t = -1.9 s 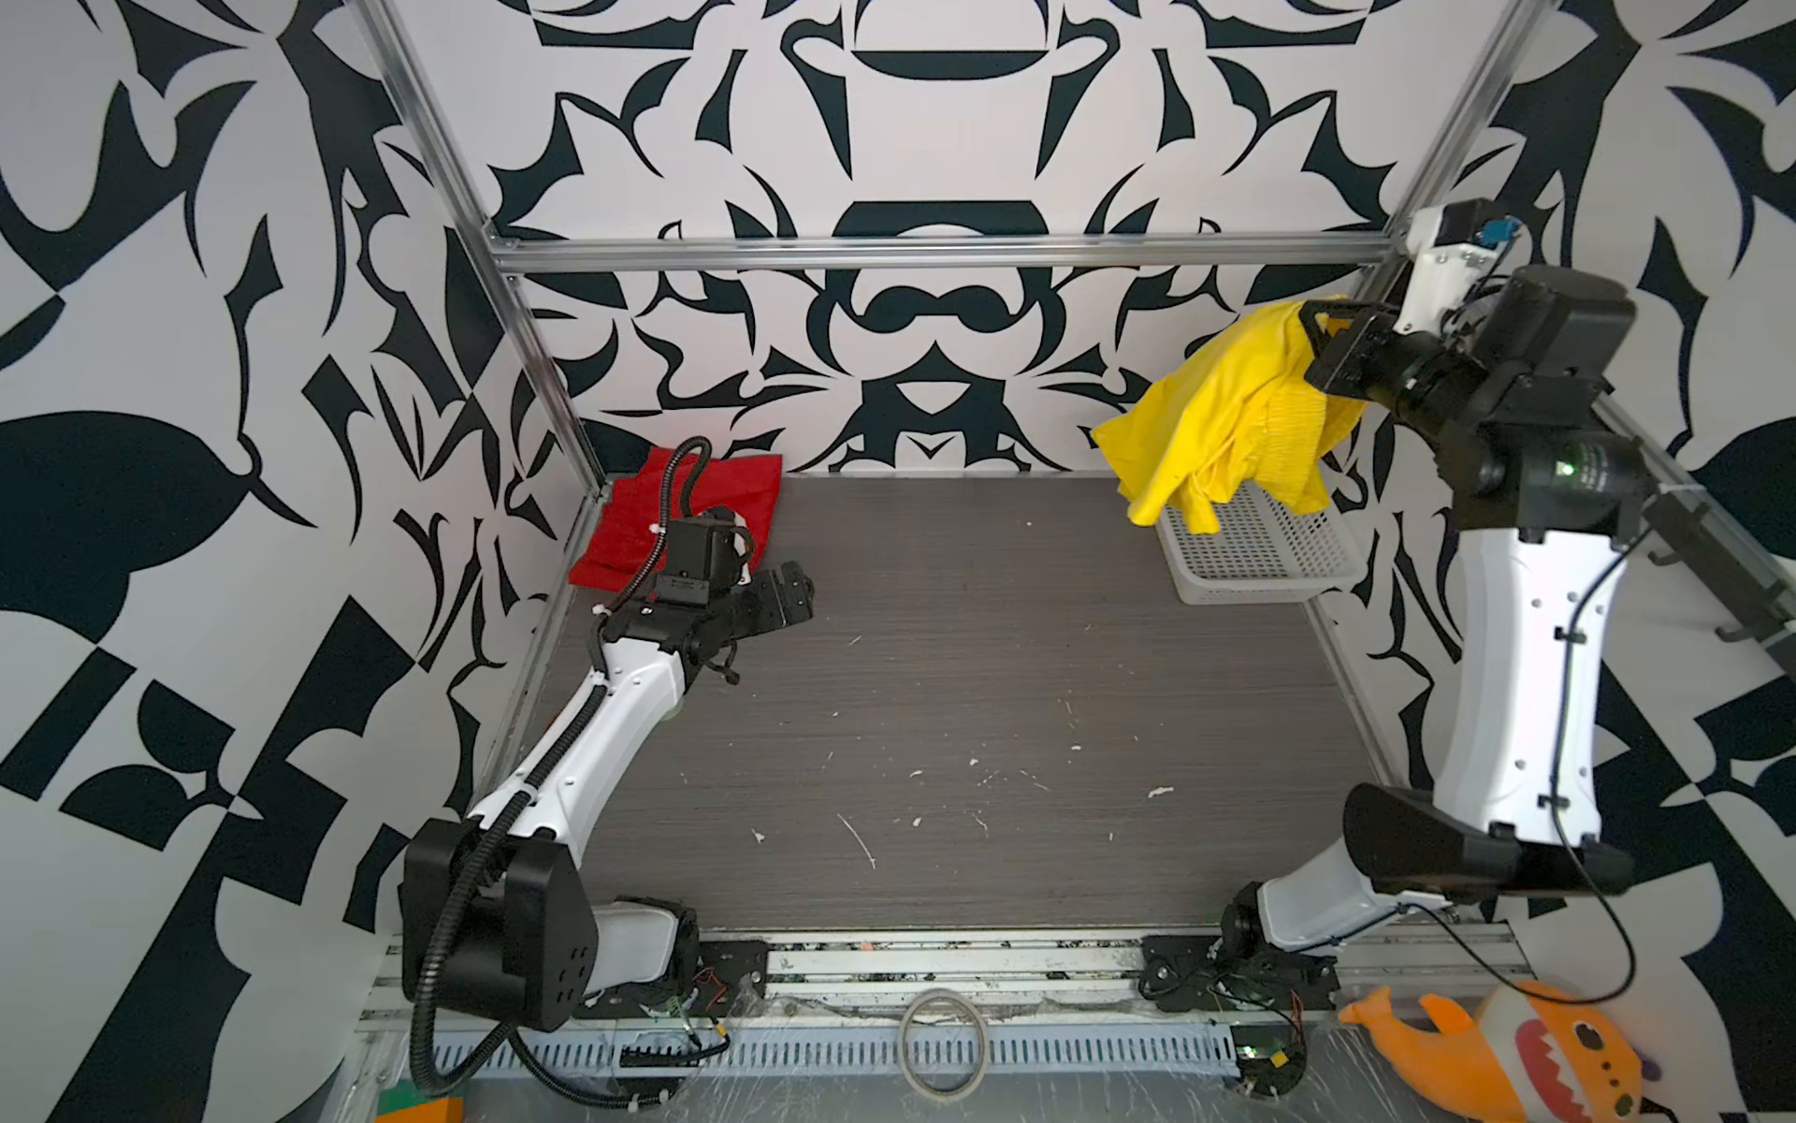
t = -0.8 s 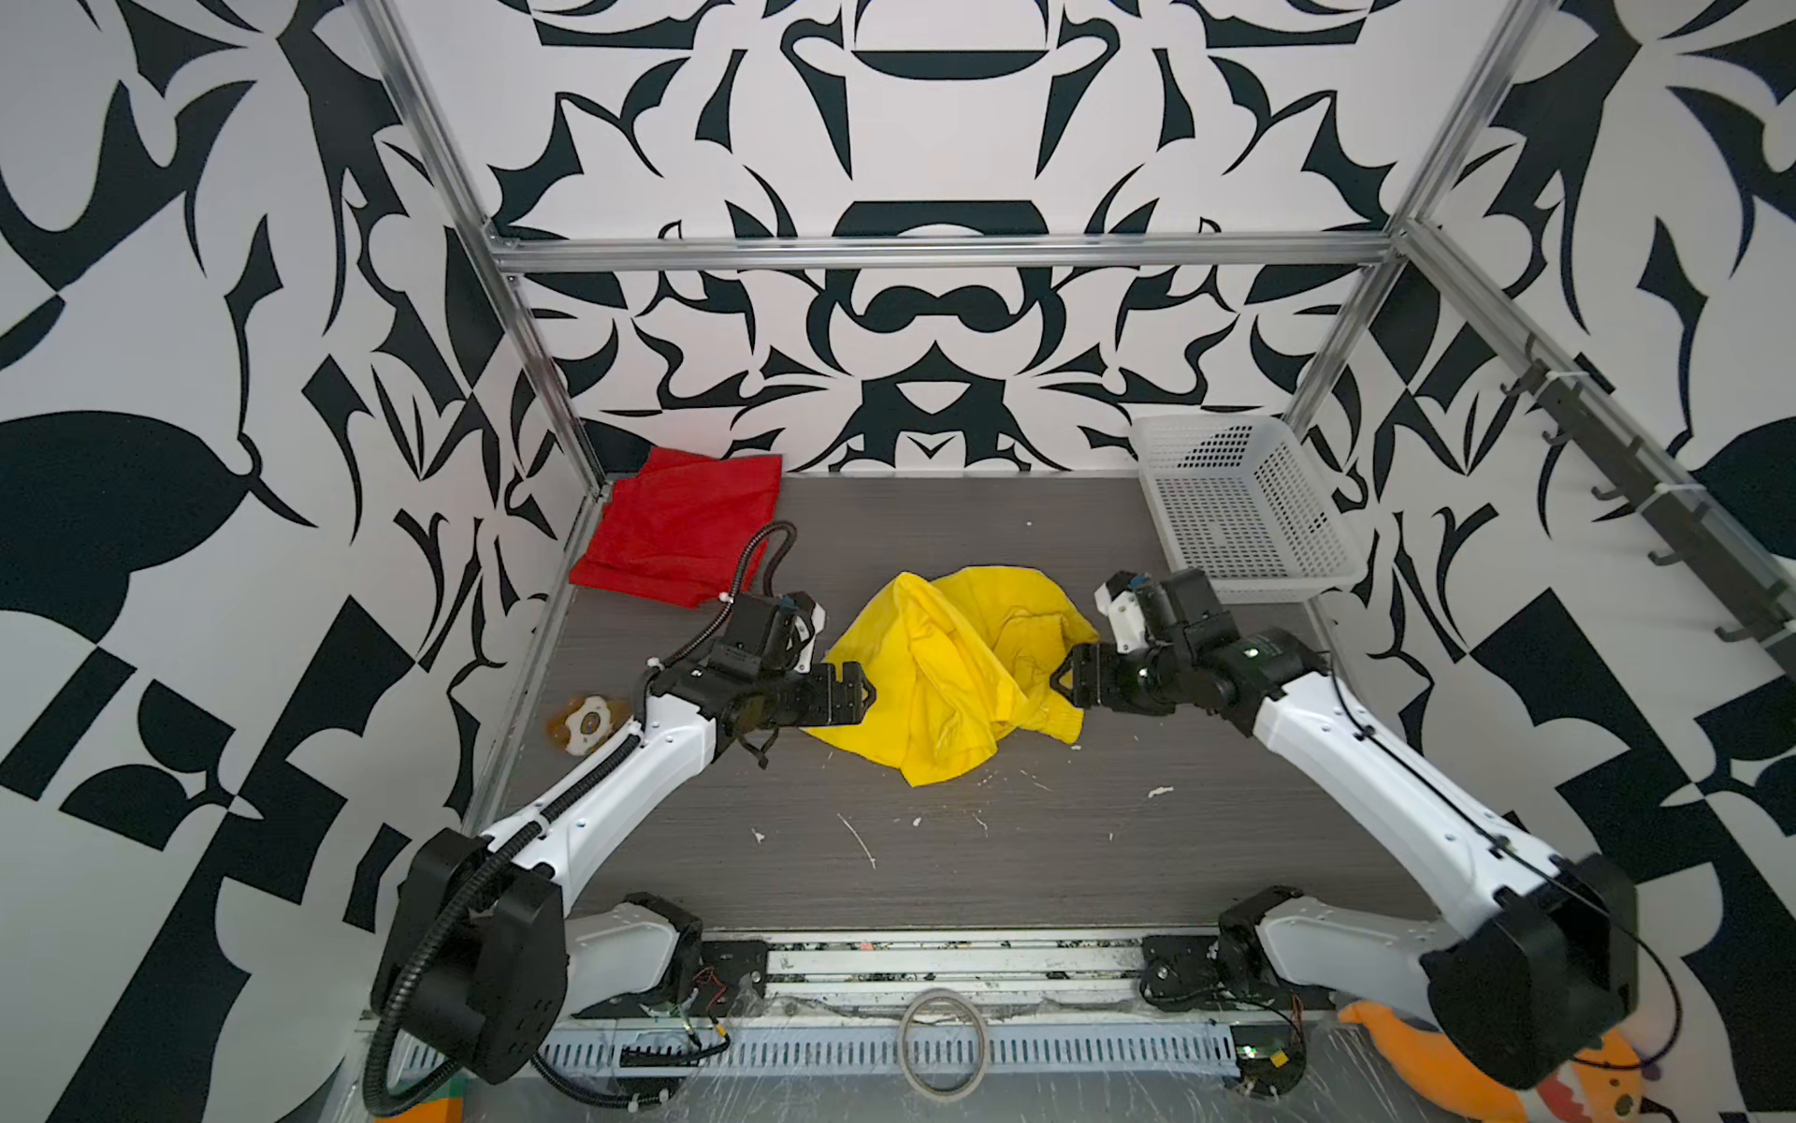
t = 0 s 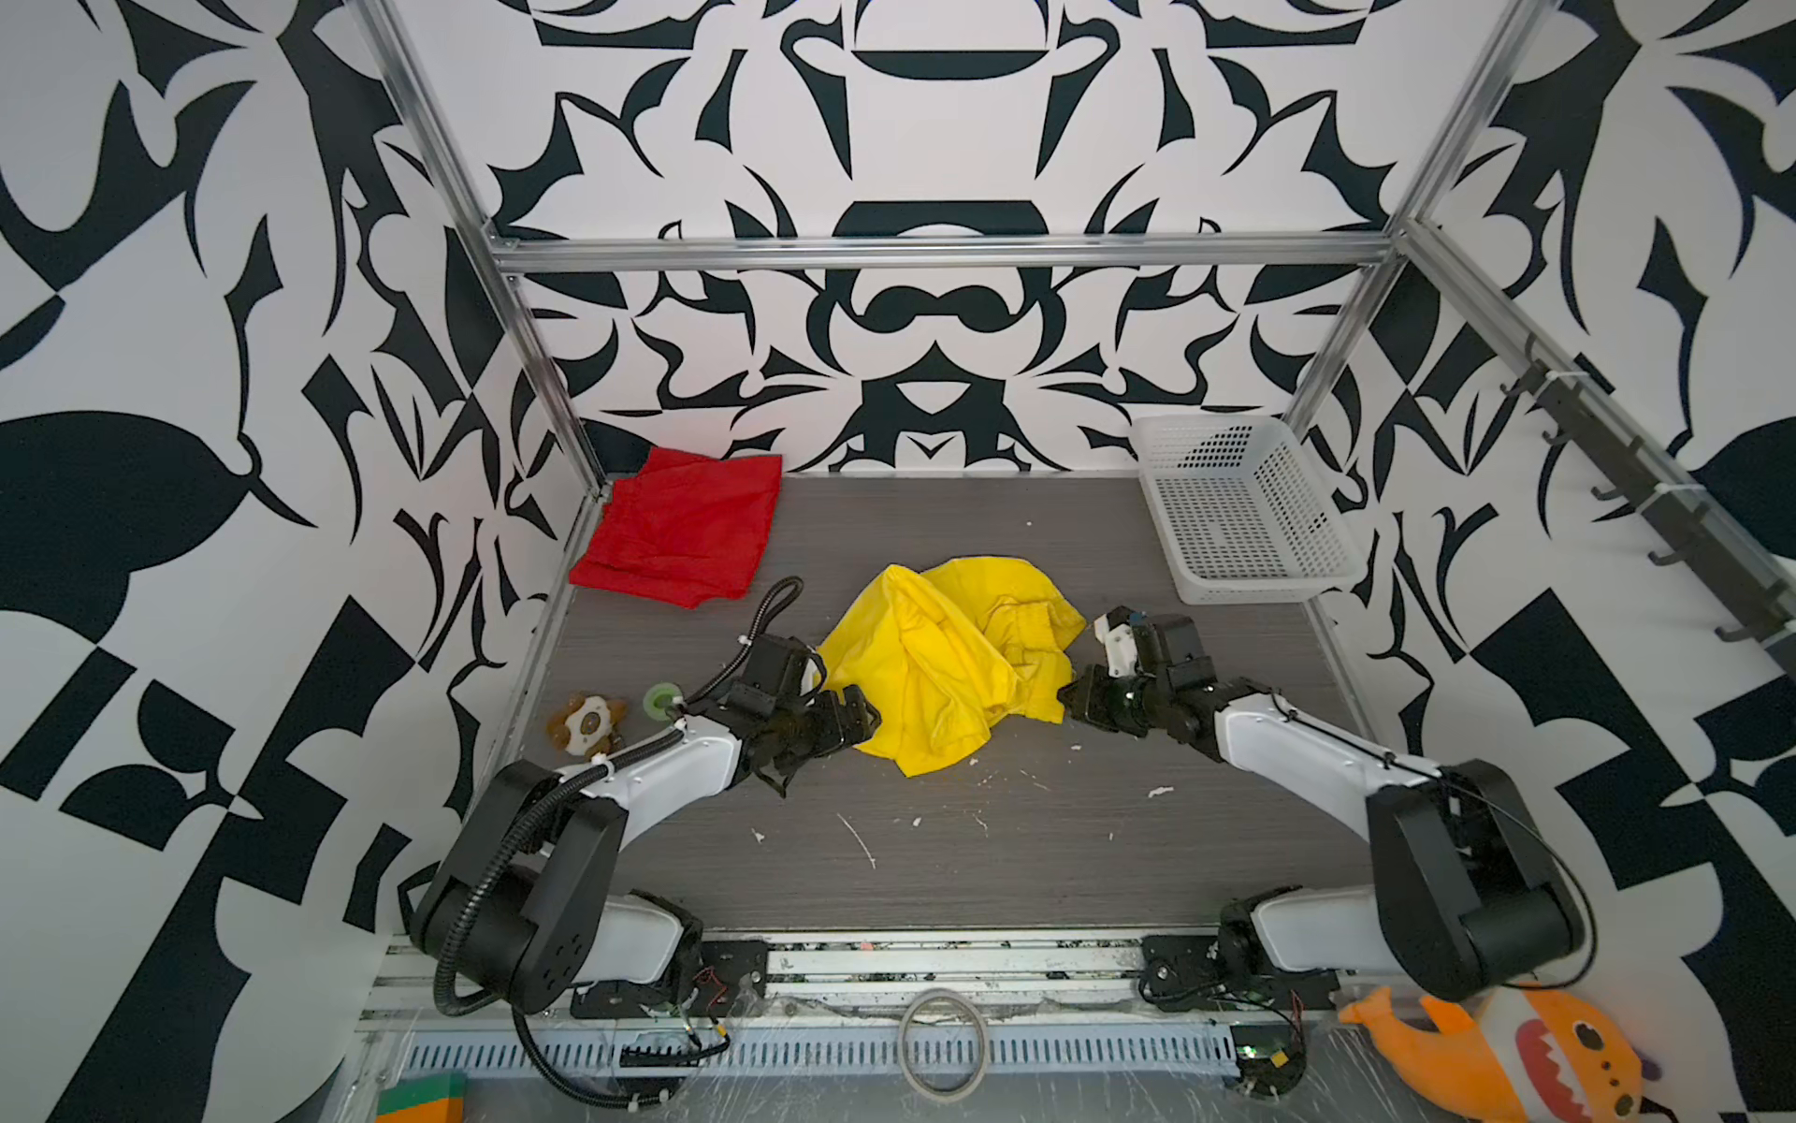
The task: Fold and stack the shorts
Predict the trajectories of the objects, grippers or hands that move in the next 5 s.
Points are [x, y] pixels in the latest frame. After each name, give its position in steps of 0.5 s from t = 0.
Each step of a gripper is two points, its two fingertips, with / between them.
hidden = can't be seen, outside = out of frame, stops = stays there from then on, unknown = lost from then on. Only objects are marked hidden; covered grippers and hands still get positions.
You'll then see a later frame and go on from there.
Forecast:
yellow shorts: [946, 657] [986, 633] [1012, 630] [1001, 633] [986, 637] [982, 632] [978, 637] [952, 660] [898, 663] [891, 653] [876, 642]
robot's left gripper: [822, 738]/[877, 717] [836, 687]/[895, 687] [838, 627]/[900, 643] [937, 618]/[997, 669] [953, 594]/[1027, 627] [958, 580]/[1032, 597] [944, 573]/[1013, 568] [885, 567]/[888, 566] [870, 563]/[874, 562] [881, 547]/[885, 547] [881, 540]/[885, 539]
robot's right gripper: [1061, 699]/[1061, 699] [1072, 585]/[1072, 585] [1058, 496]/[1059, 496] [1008, 528]/[1008, 528] [998, 528]/[998, 528] [998, 523]/[998, 524] [987, 529]/[988, 529] [982, 538]/[982, 539] [972, 696]/[1014, 681] [945, 789]/[983, 740] [965, 750]/[980, 717]

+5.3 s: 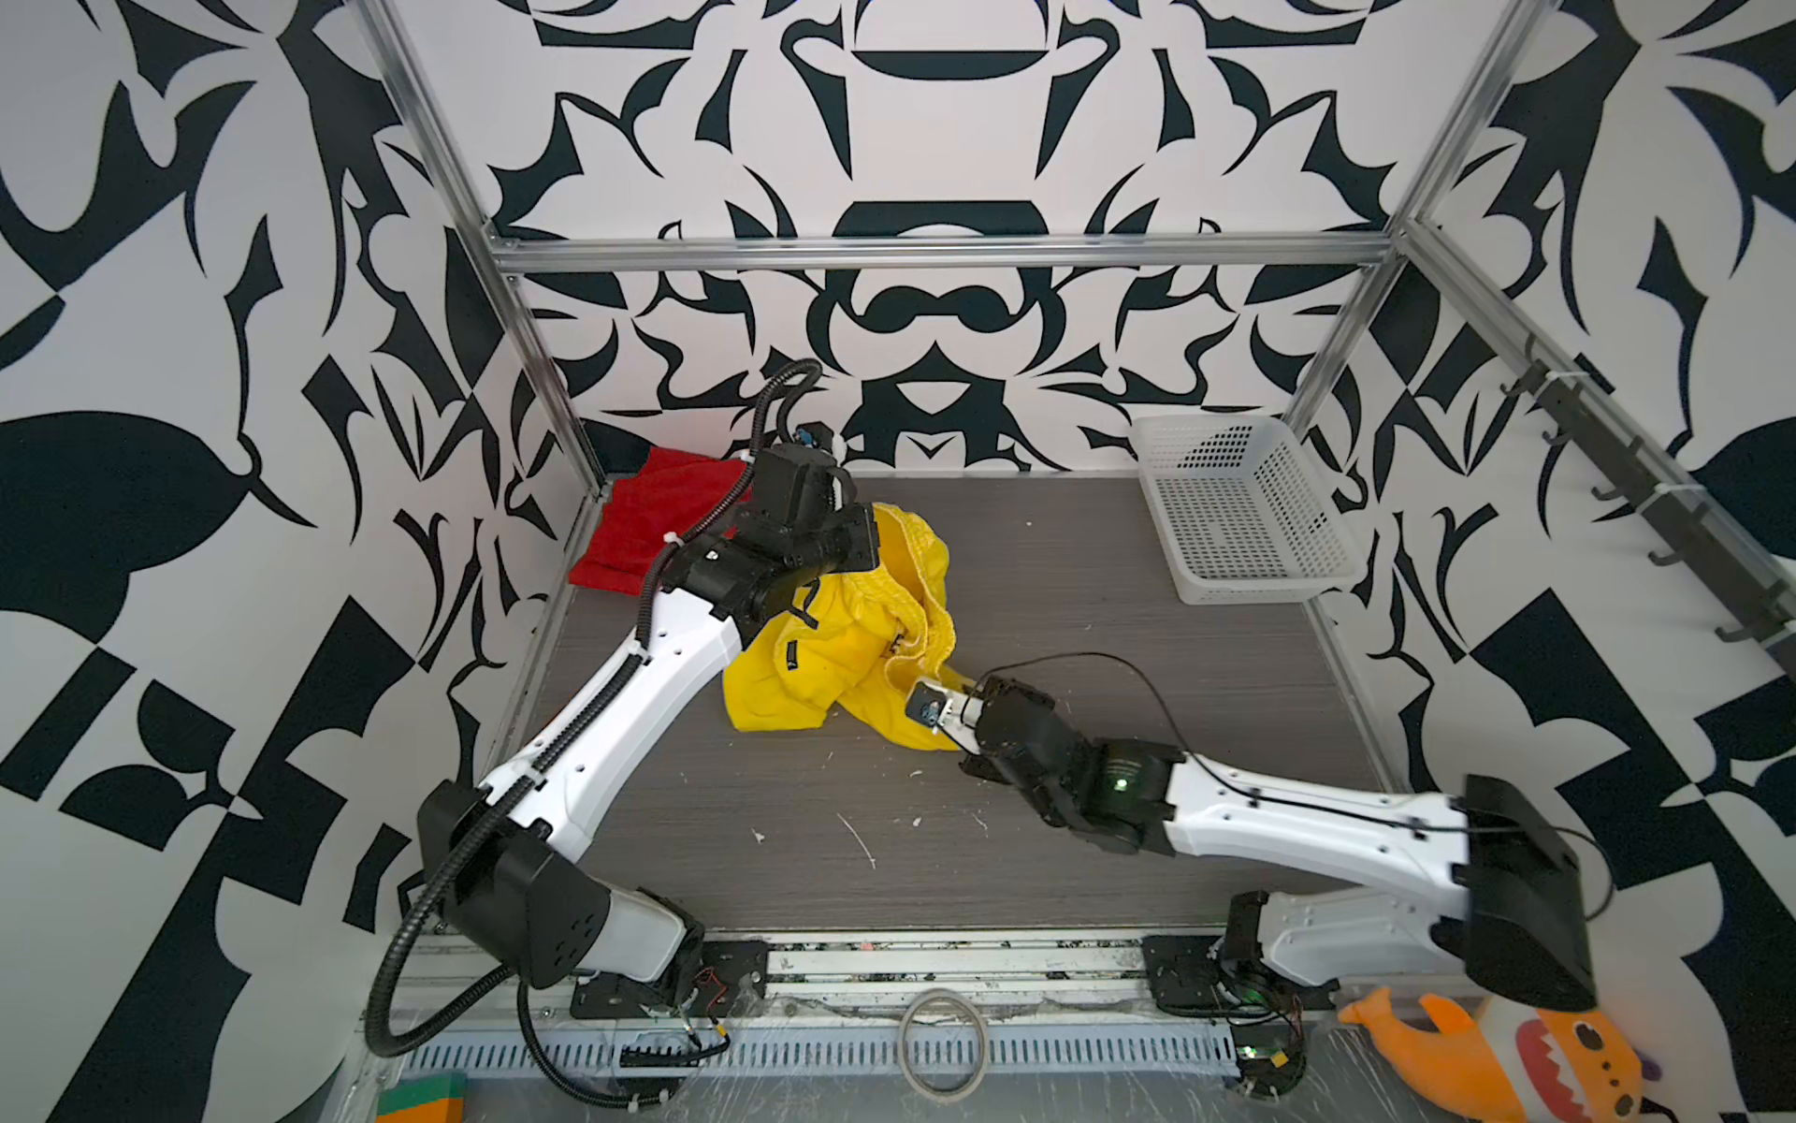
yellow shorts: [848, 634] [822, 598] [777, 618] [866, 622] [901, 643] [922, 653] [929, 649] [923, 651] [920, 629] [909, 638] [904, 643]
robot's left gripper: [858, 515]/[862, 514] [714, 427]/[720, 427] [677, 349]/[684, 351] [888, 408]/[916, 425] [822, 500]/[882, 518] [765, 698]/[832, 683] [744, 757]/[792, 709] [776, 727]/[789, 713] [761, 571]/[763, 570] [743, 636]/[801, 624] [740, 692]/[792, 673]
robot's right gripper: [966, 689]/[967, 688] [980, 621]/[980, 619] [944, 601]/[944, 600] [1053, 632]/[1054, 633] [1098, 662]/[1142, 674] [1095, 657]/[1146, 668] [1083, 654]/[1122, 668] [1103, 685]/[1114, 690] [1118, 663]/[1119, 663] [1078, 707]/[1113, 718] [1060, 733]/[1093, 751]

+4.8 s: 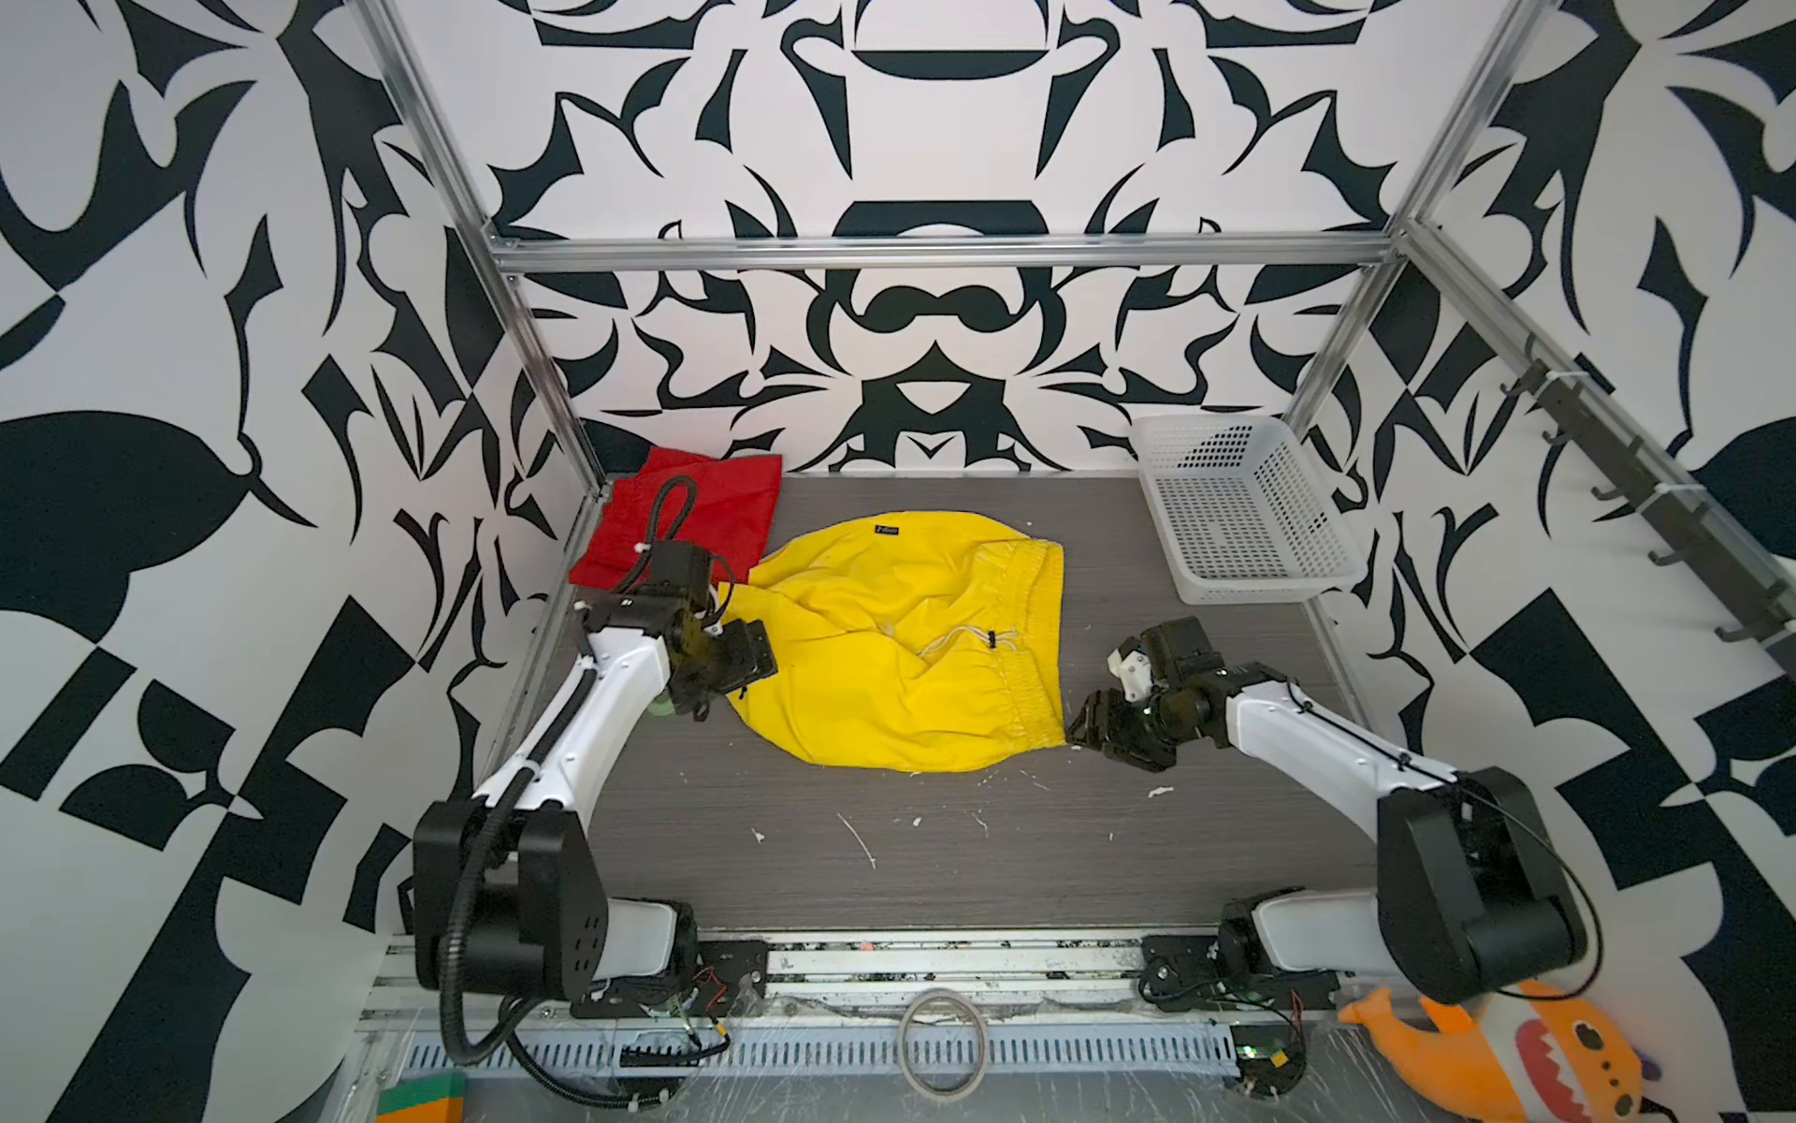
yellow shorts: [904, 643] [904, 643] [904, 643] [903, 644] [902, 649] [898, 649] [923, 656] [943, 663] [949, 654] [965, 622] [976, 573]
robot's left gripper: [715, 686]/[771, 663] [831, 654]/[877, 666] [1009, 695]/[1028, 741] [1023, 716]/[1029, 742] [1041, 710]/[1044, 718] [1014, 672]/[1035, 710] [813, 637]/[860, 635] [751, 729]/[786, 707] [787, 723]/[802, 712] [721, 625]/[721, 625] [638, 514]/[639, 514]
robot's right gripper: [1067, 737]/[1103, 752] [1082, 699]/[1109, 724] [1098, 704]/[1118, 733] [1095, 722]/[1115, 755] [1051, 700]/[1067, 738] [1043, 658]/[1044, 660] [1078, 617]/[1079, 619] [1095, 671]/[1096, 672] [1096, 677]/[1097, 678] [1146, 590]/[1147, 592] [1178, 477]/[1179, 478]

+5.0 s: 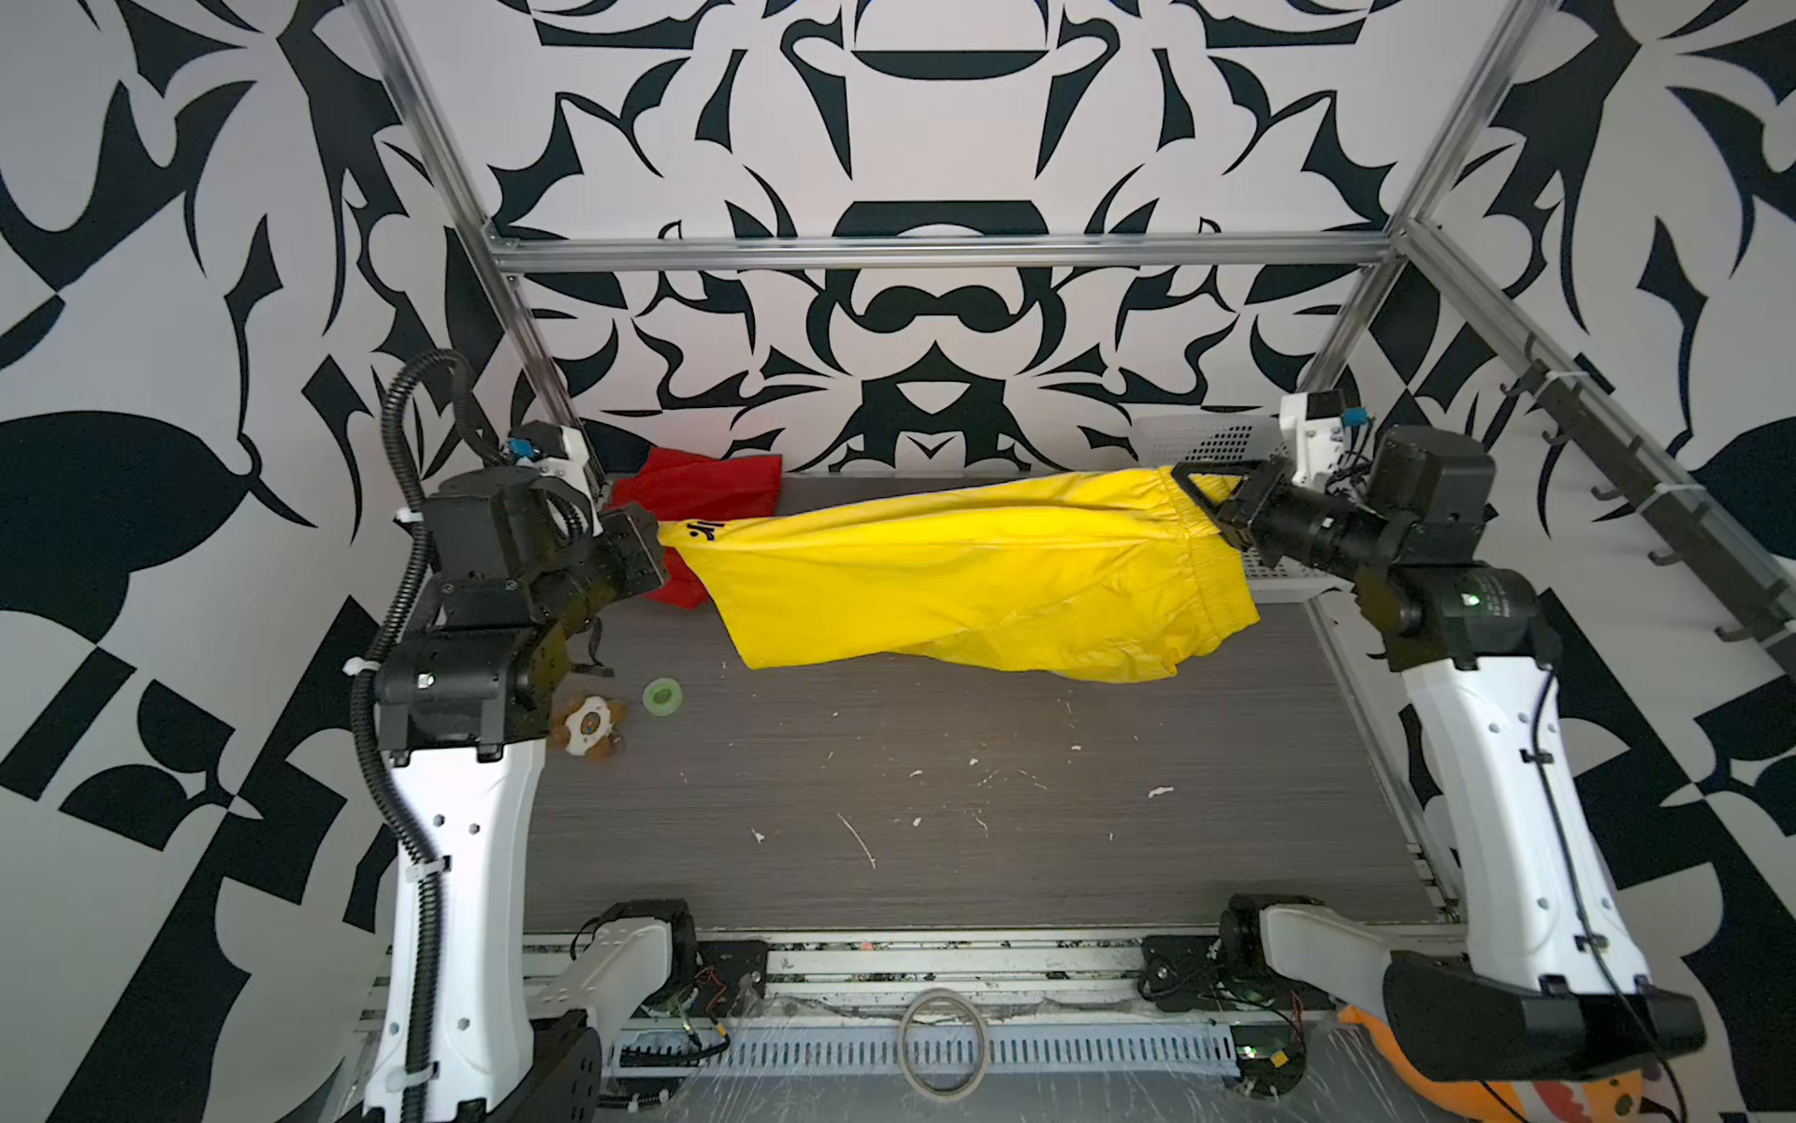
yellow shorts: [976, 573] [968, 596] [922, 526] [902, 512] [946, 646] [946, 696] [950, 699] stops
robot's left gripper: [638, 514]/[639, 514] [581, 475]/[582, 475] [639, 364]/[640, 364] [628, 536]/[628, 536] [696, 720]/[699, 718] [695, 709]/[729, 682] [721, 721]/[759, 685] [740, 700]/[774, 666] [781, 719]/[808, 692] [828, 678]/[829, 678] [794, 667]/[840, 673]
robot's right gripper: [1178, 477]/[1179, 478] [1217, 457]/[1217, 458] [1081, 369]/[1082, 370] [1101, 505]/[1102, 506] [1091, 716]/[1093, 718] [1133, 705]/[1172, 723] [1067, 764]/[1102, 779] [1093, 764]/[1131, 777] [991, 710]/[1027, 713] [938, 708]/[970, 714] [927, 703]/[962, 703]

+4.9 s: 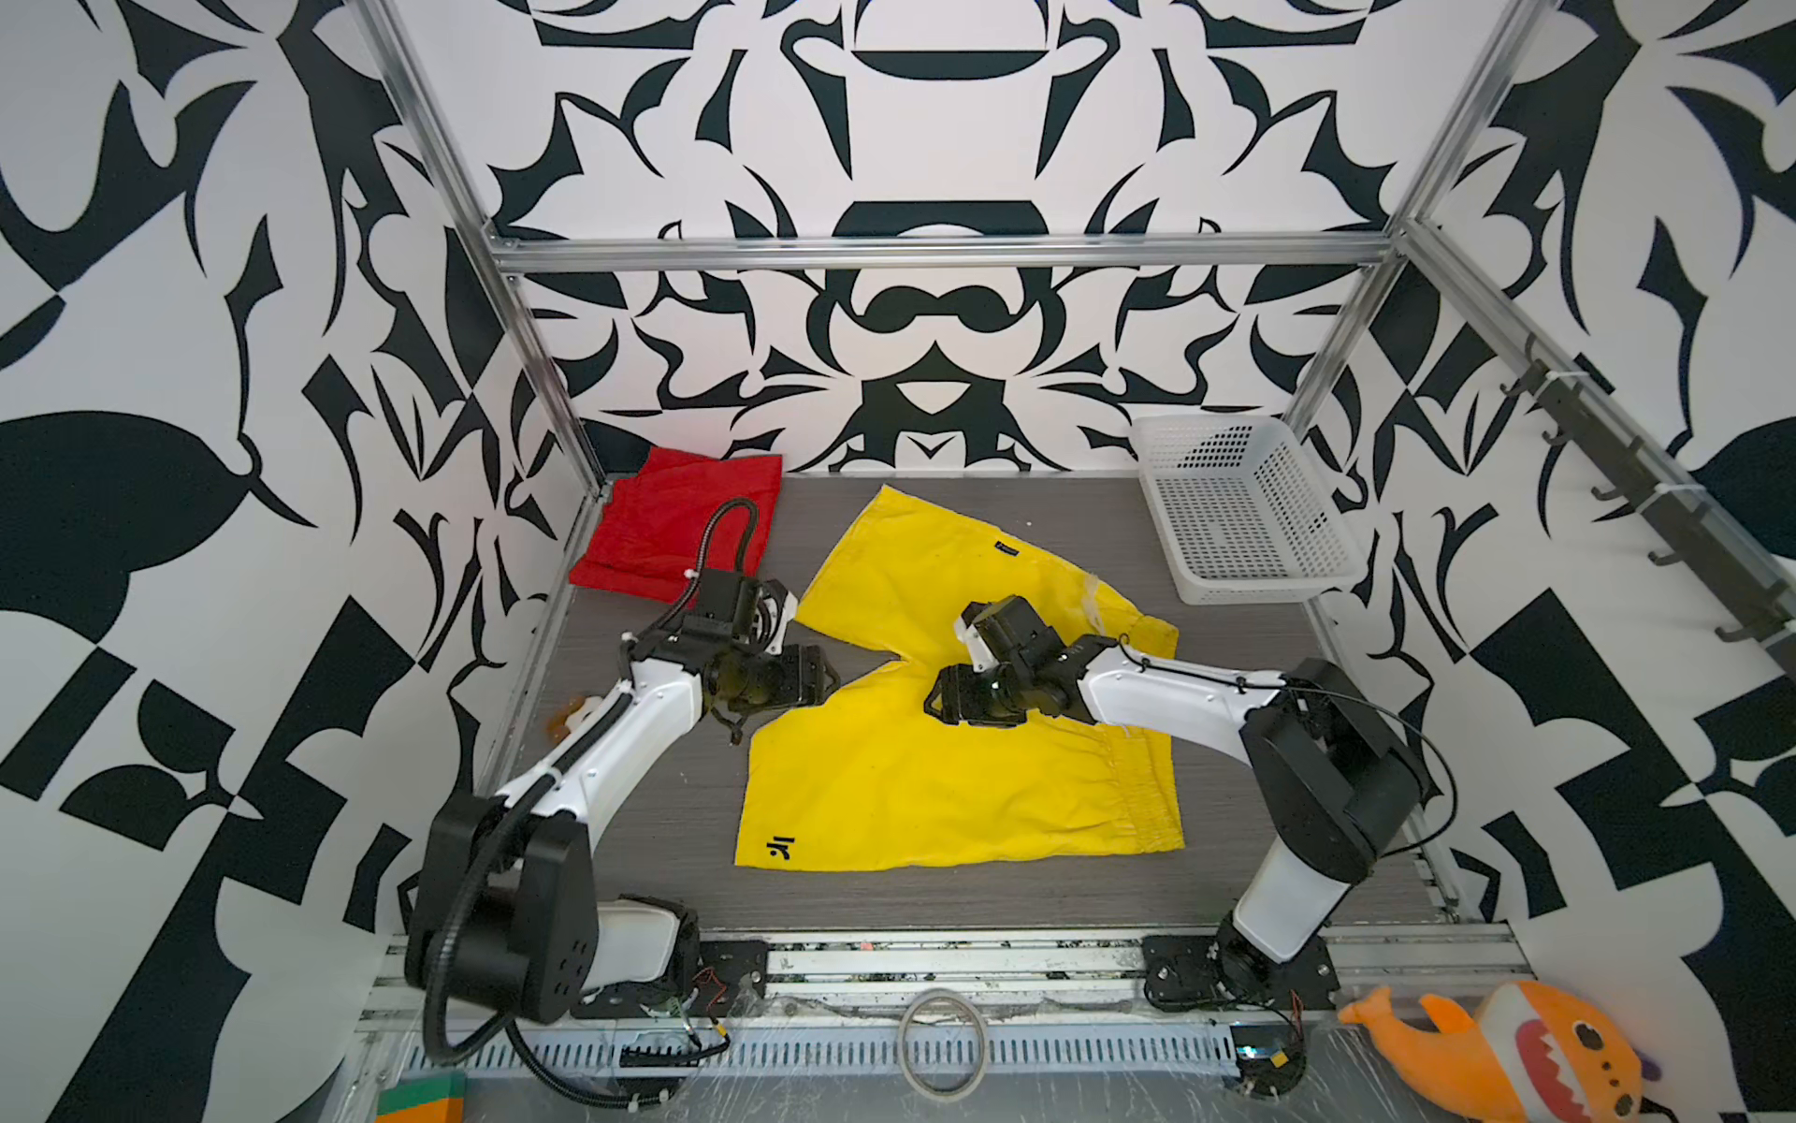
robot's left gripper: [790, 684]/[836, 681] [809, 673]/[846, 697] [841, 701]/[842, 702] [911, 760]/[929, 787] [831, 699]/[885, 710] [751, 744]/[795, 706] [775, 742]/[807, 704] [823, 716]/[840, 699] [888, 750]/[909, 744] [900, 779]/[927, 777] [866, 731]/[896, 722]
robot's right gripper: [927, 706]/[961, 709] [935, 711]/[969, 713] [948, 710]/[979, 719] [956, 700]/[984, 714] [933, 706]/[963, 714] [843, 707]/[884, 710] [884, 748]/[886, 748] [877, 743]/[883, 744] [925, 705]/[952, 721] [884, 707]/[918, 722] [908, 722]/[909, 722]

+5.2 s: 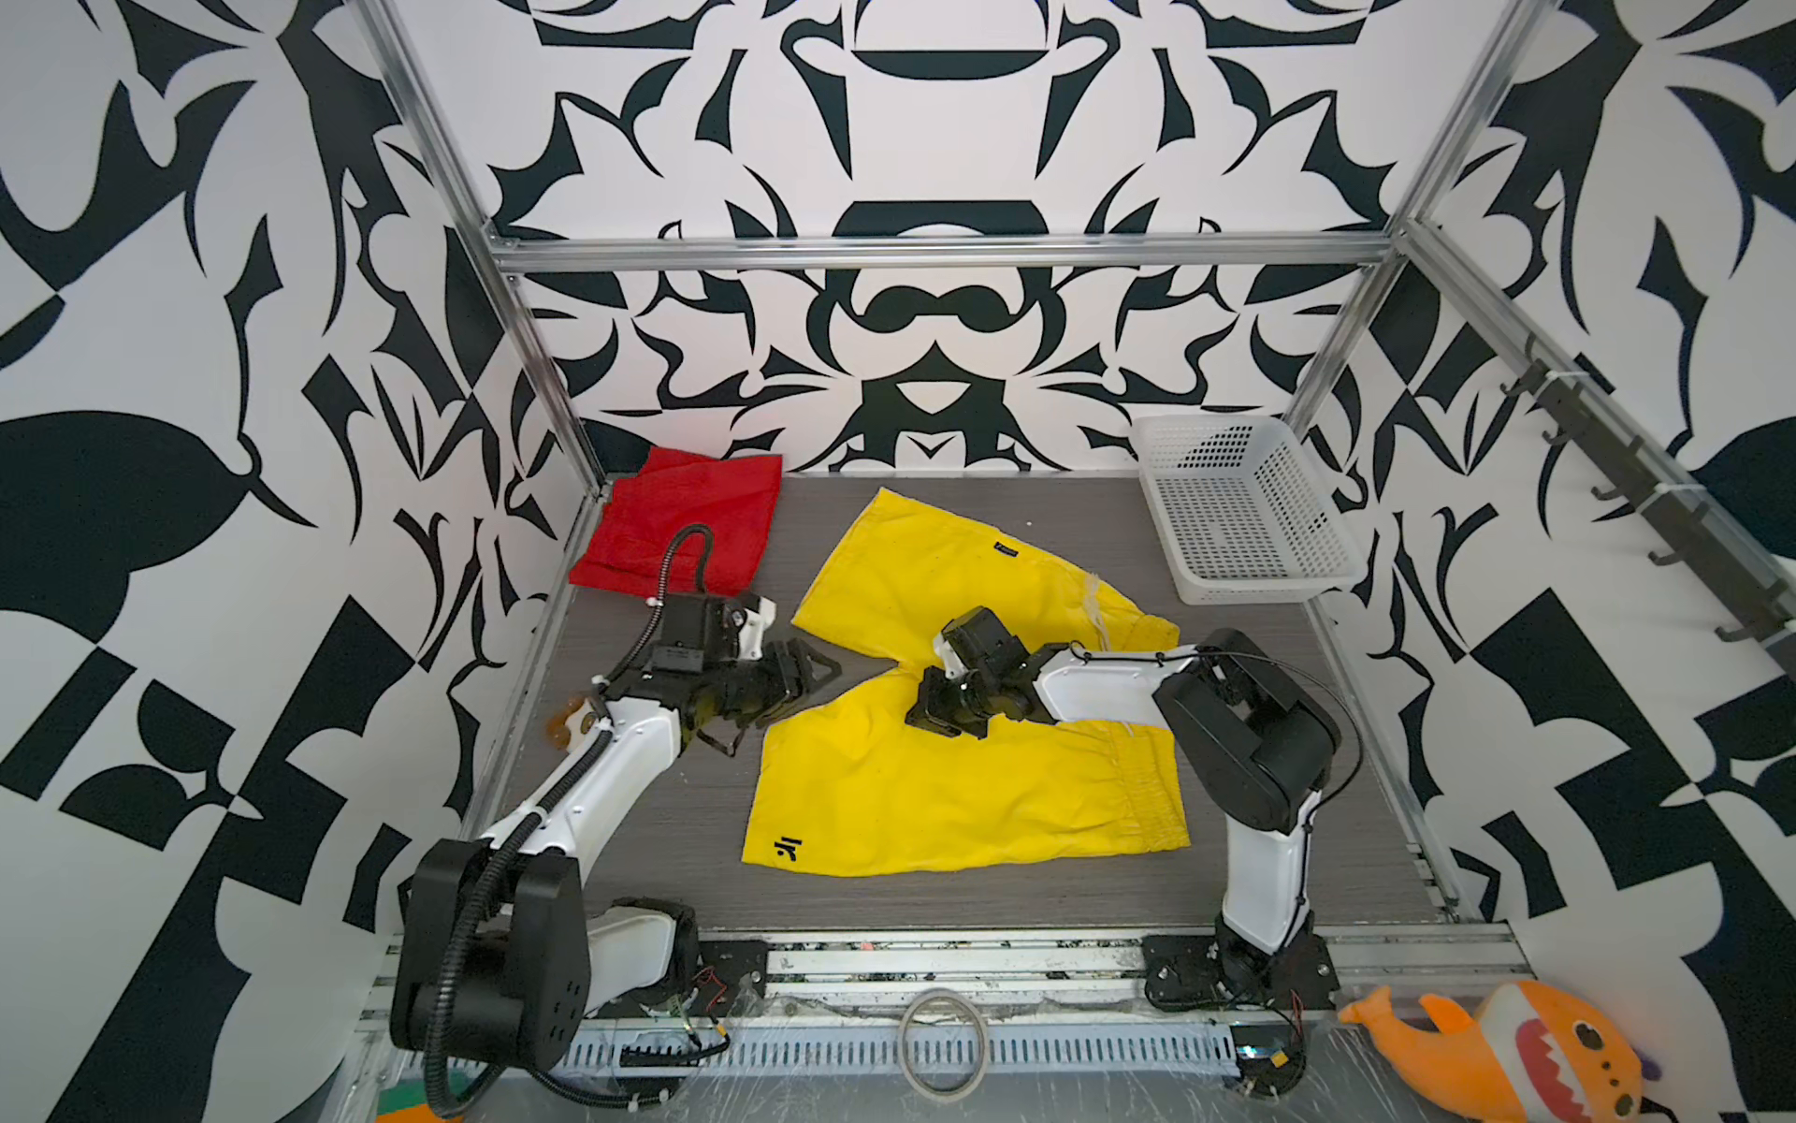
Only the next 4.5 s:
yellow shorts: [965, 710] [966, 710] [970, 710] [965, 710] [965, 710] [938, 695] [918, 693] [918, 693] [933, 692] [945, 694]
robot's left gripper: [805, 689]/[837, 670] [789, 734]/[827, 707] [832, 727]/[834, 726] [797, 674]/[826, 675] [815, 692]/[848, 719] [838, 661]/[838, 662] [763, 684]/[808, 715] [747, 675]/[798, 665] [752, 691]/[794, 662] [754, 649]/[797, 620]
robot's right gripper: [909, 722]/[909, 723] [908, 722]/[909, 722] [908, 721]/[909, 722] [911, 719]/[911, 720] [911, 719]/[912, 719] [912, 716]/[913, 716] [908, 711]/[926, 717] [967, 716]/[991, 725] [1036, 739]/[1059, 753] [1065, 721]/[1092, 733]

